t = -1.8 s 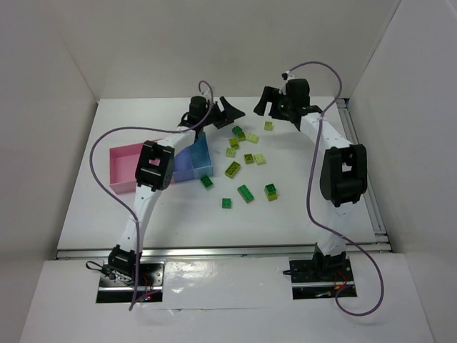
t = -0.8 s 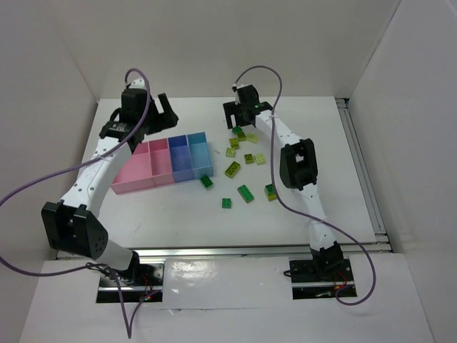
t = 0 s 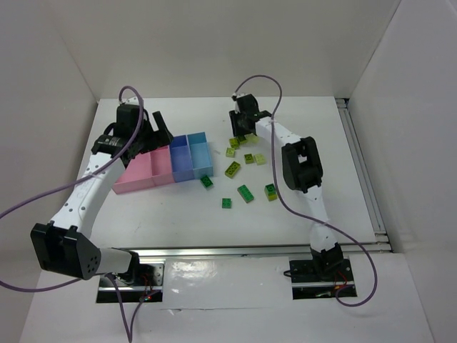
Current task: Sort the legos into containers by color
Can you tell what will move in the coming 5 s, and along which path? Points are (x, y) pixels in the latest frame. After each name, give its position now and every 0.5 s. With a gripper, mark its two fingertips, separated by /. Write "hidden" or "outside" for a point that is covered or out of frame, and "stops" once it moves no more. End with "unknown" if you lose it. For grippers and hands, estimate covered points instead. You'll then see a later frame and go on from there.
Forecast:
medium dark green brick: (206, 182) (206, 182) (206, 182) (206, 182) (206, 182) (206, 182) (206, 179) (203, 170) (200, 161) (199, 156) (201, 160)
small dark green brick: (226, 203) (226, 203) (226, 203) (226, 203) (226, 203) (226, 203) (226, 203) hidden hidden hidden (198, 152)
robot's left gripper: (145, 146)/(168, 138) (139, 159)/(161, 150) (137, 160)/(160, 150) (155, 164)/(175, 159) (193, 187)/(210, 181) (196, 191)/(212, 183) (205, 188)/(211, 185) (203, 168)/(208, 166) (196, 152)/(201, 150) (192, 156)/(206, 152) (165, 135)/(186, 125)
robot's right gripper: (234, 133)/(241, 132) (199, 121)/(207, 118) (191, 141)/(207, 134) (212, 155)/(224, 150) (231, 182)/(249, 177) (234, 192)/(252, 189) (223, 209)/(241, 205) (224, 212)/(243, 208) (213, 205)/(229, 201) (220, 203)/(228, 201) (206, 168)/(215, 166)

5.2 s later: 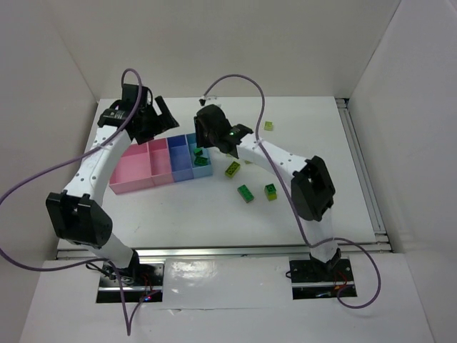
pink and blue compartment tray: (161, 163) (161, 163) (161, 163) (161, 163) (161, 163) (166, 162) (172, 161) (176, 161) stops
small dark green brick: hidden (200, 146) (200, 146) (200, 146) (200, 146) hidden hidden hidden (211, 139) stops
medium dark green brick: (201, 161) (201, 161) (201, 161) (201, 161) (201, 161) (205, 159) (211, 155) (216, 153) stops
small dark green brick: (198, 152) (201, 152) (202, 152) (202, 152) (202, 152) (206, 150) (211, 147) hidden (215, 145) stops
long lime green brick: (233, 169) (233, 169) (233, 169) (230, 170) (235, 168) (226, 163) (210, 159) (197, 156) stops
long dark green brick: (246, 193) (246, 193) (246, 193) (246, 193) (246, 193) (246, 193) (246, 193) (246, 193) (246, 193) (246, 193) (237, 186)
robot's left gripper: (153, 137)/(174, 126) (151, 150)/(172, 138) (155, 155)/(177, 147) (134, 154)/(154, 143) (141, 175)/(156, 164) (167, 169)/(182, 159) (131, 145)/(147, 130) (139, 145)/(158, 133) (156, 152)/(176, 143) (148, 151)/(167, 143) (171, 147)/(185, 142)
robot's right gripper: (198, 140)/(207, 139) (199, 146)/(214, 143) (231, 161)/(249, 160) (223, 170)/(237, 171) (231, 169)/(239, 169) (204, 133)/(212, 133) (191, 146)/(202, 144) (214, 142)/(223, 141) (236, 187)/(252, 181) (240, 195)/(250, 191) (235, 184)/(242, 181)

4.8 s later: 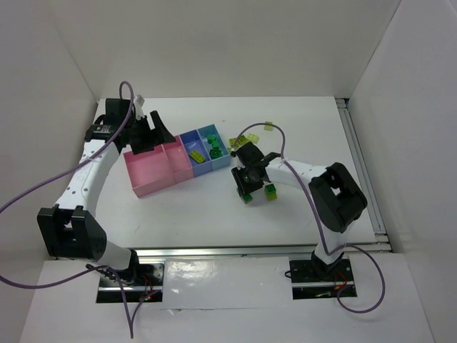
long dark green brick: (246, 193) (225, 175) (221, 172) (220, 172) (222, 169) (225, 149) (221, 138) (217, 143) (217, 148) stops
small orange brick: hidden (222, 180) (219, 179) (218, 179) (215, 177) (199, 160) (181, 152) (177, 159) (181, 165) stops
robot's left gripper: (154, 148)/(172, 141) (203, 168)/(210, 167) (213, 168)/(215, 172) (218, 171)/(217, 172) (214, 170)/(214, 171) (203, 160)/(203, 161) (172, 151)/(177, 149) (167, 155)/(173, 153) (162, 149)/(183, 143) (177, 143)/(197, 140) (191, 153)/(211, 152)
robot's right gripper: (241, 194)/(248, 191) (223, 174)/(227, 172) (219, 171)/(220, 169) (217, 172)/(218, 171) (218, 170)/(219, 168) (225, 154)/(227, 154) (221, 133)/(227, 133) (214, 140)/(220, 140) (214, 140)/(224, 138) (259, 165)/(278, 166) (263, 188)/(276, 187)

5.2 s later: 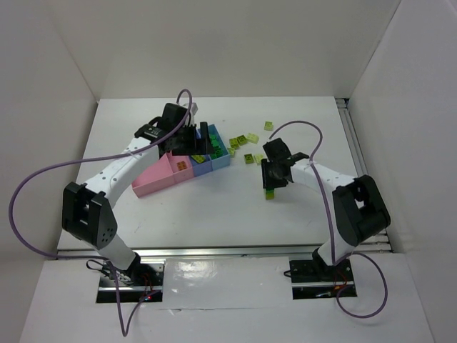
small dark green brick: (269, 189) (256, 164) (246, 162) (241, 166) (239, 164) (236, 158) (227, 145) (218, 138) (216, 143) stops
lime green brick: (269, 194) (255, 168) (242, 167) (237, 171) (234, 169) (223, 163) (209, 158) (197, 154) stops
robot's left gripper: (191, 153)/(211, 152) (212, 162)/(226, 164) (228, 167)/(231, 169) (237, 170)/(238, 173) (237, 171)/(238, 172) (221, 163)/(221, 163) (198, 140)/(202, 139) (193, 153)/(198, 153) (185, 151)/(205, 149) (187, 139)/(207, 137) (212, 142)/(231, 143)
robot's right gripper: (265, 187)/(273, 186) (254, 161)/(260, 161) (244, 160)/(246, 158) (238, 164)/(239, 162) (237, 162)/(238, 161) (237, 157)/(239, 156) (233, 136)/(238, 136) (217, 137)/(223, 137) (210, 135)/(222, 134) (247, 139)/(258, 139) (250, 148)/(266, 147)

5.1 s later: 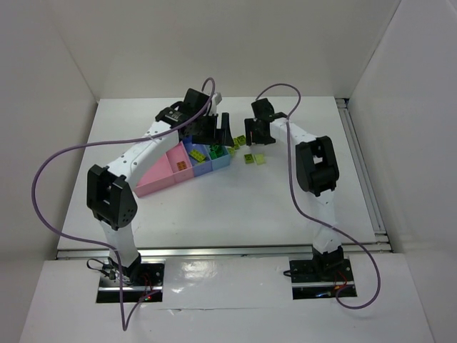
pale lime brick: (253, 138) (256, 136) (250, 138) (178, 140) (152, 157) (154, 162) hidden (154, 162) (154, 162) hidden (154, 162)
small pale lime brick: hidden hidden hidden (268, 126) (268, 126) hidden (268, 126) (268, 126) (265, 126) (275, 136) (299, 156)
robot's left gripper: (211, 143)/(230, 144) (210, 145)/(229, 146) (191, 137)/(211, 136) (134, 124)/(155, 111) (119, 128)/(139, 113) (155, 134)/(176, 126) (231, 159)/(249, 160) (247, 165)/(263, 164) (243, 172)/(260, 171) (243, 167)/(259, 164) (253, 165)/(268, 161)
robot's right gripper: (250, 145)/(265, 144) (250, 136)/(260, 135) (251, 135)/(259, 134) (172, 138)/(178, 135) (145, 147)/(161, 139) (217, 132)/(235, 131) (271, 144)/(284, 148) (278, 133)/(294, 141) (258, 121)/(271, 125) (273, 133)/(280, 135) (297, 152)/(305, 156)

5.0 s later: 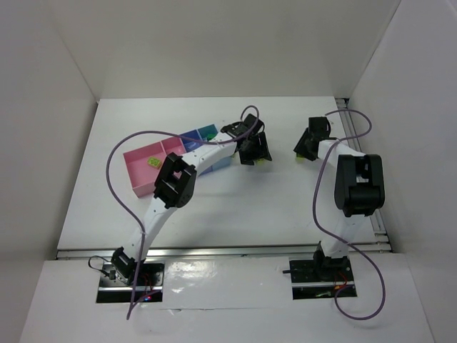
small pale lime brick: (300, 157) (299, 156) (299, 153) (300, 152) (294, 150) (280, 147) (277, 150) (278, 150) (278, 151) (276, 149) (266, 142)
pale lime brick: (260, 159) (265, 158) (261, 161) (240, 170) (223, 170) (218, 182) (218, 182) (218, 182) (219, 182) (206, 173) (159, 143)
robot's left gripper: (253, 164)/(268, 160) (261, 161)/(270, 158) (259, 161)/(262, 161) (235, 175)/(238, 175) (204, 160)/(205, 160) (190, 170)/(195, 170) (204, 174)/(222, 179) (213, 178)/(224, 183) (214, 179)/(224, 185) (216, 174)/(219, 175) (151, 152)/(155, 151)
robot's right gripper: (297, 151)/(304, 155) (296, 150)/(303, 154) (296, 148)/(303, 152) (297, 146)/(304, 150) (293, 141)/(300, 145) (275, 140)/(282, 143) (272, 145)/(280, 147) (274, 145)/(282, 147) (275, 145)/(282, 147) (275, 145)/(282, 147) (249, 130)/(256, 131)

